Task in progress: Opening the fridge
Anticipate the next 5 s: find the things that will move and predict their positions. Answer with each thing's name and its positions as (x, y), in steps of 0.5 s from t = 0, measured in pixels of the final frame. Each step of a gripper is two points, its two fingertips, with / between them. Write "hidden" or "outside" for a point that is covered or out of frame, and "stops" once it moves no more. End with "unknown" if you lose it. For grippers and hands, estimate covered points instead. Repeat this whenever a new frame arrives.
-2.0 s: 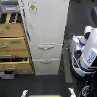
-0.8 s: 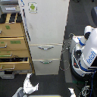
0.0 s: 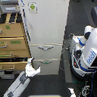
robot's right gripper: (34, 58)/(39, 65) (32, 53)/(38, 59) (31, 50)/(37, 54) (29, 41)/(36, 44) (24, 37)/(32, 38) (23, 36)/(30, 36) (23, 34)/(30, 34) (23, 32)/(30, 32) (24, 28)/(31, 28) (25, 24)/(30, 24) (24, 25)/(29, 25)

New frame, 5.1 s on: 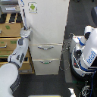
white fridge door: (45, 21) (45, 21) (45, 21) (44, 23) (45, 26) (47, 29) (51, 32) (55, 34) (58, 36) (65, 37) (78, 34)
robot's right gripper: (24, 26)/(28, 26) (26, 28)/(27, 28) (26, 28)/(28, 28) (26, 32)/(28, 32) (24, 46)/(24, 47) (16, 48)/(18, 52) (7, 45)/(12, 52) (19, 46)/(24, 52) (34, 44)/(38, 49) (52, 35)/(57, 42) (65, 32)/(71, 39)

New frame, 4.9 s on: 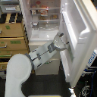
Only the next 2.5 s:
white fridge door: (77, 36) (83, 29) (85, 25) stops
robot's right gripper: (63, 32)/(69, 39) (72, 31)/(78, 39) (69, 32)/(76, 42) (46, 43)/(53, 52) (28, 56)/(36, 61) (15, 59)/(24, 62)

